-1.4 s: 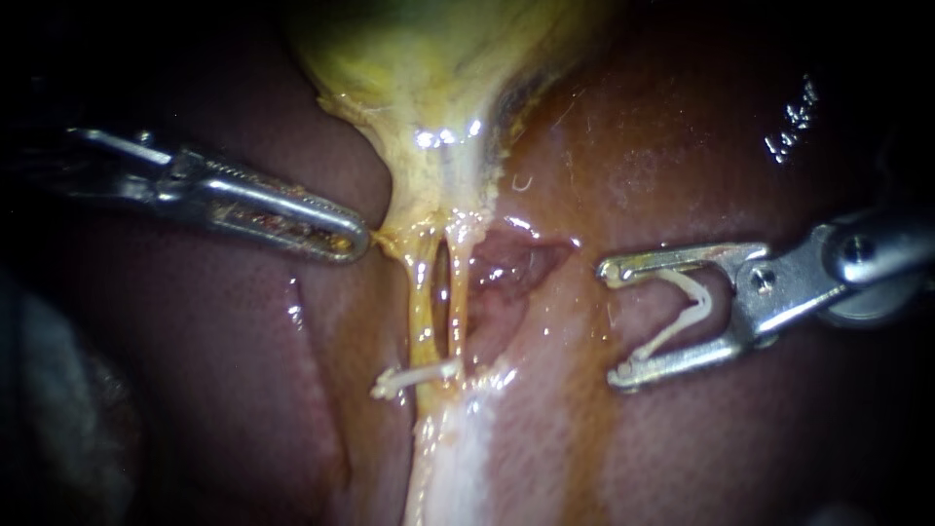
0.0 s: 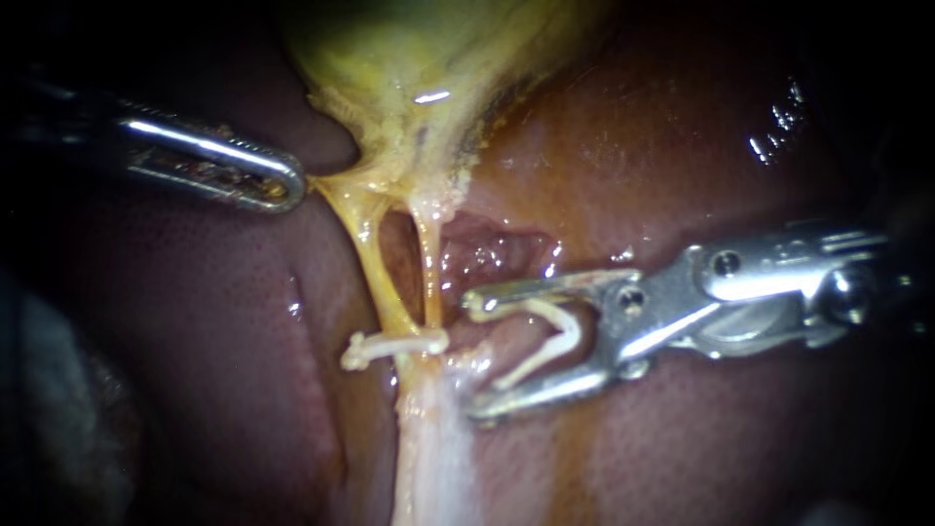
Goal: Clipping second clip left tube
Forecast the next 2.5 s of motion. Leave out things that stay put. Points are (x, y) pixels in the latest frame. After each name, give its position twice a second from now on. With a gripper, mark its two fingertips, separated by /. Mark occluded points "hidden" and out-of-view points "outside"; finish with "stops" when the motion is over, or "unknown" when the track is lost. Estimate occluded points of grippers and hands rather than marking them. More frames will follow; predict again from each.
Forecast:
white surgical clip: (538, 340) (486, 337) (435, 333) (394, 352) (399, 383) (394, 378)
white surgical clip: (394, 346) (393, 346) (392, 346) (389, 355) (389, 383) (390, 384)
yellow duct: (381, 283) (382, 282) (382, 281) (381, 288) (378, 302) (378, 304)
right gripper: (466, 304)/(472, 412) (421, 303)/(419, 403) (375, 303)/(366, 394) (337, 327)/(326, 412) (329, 357)/(326, 450) (323, 370)/(318, 430)

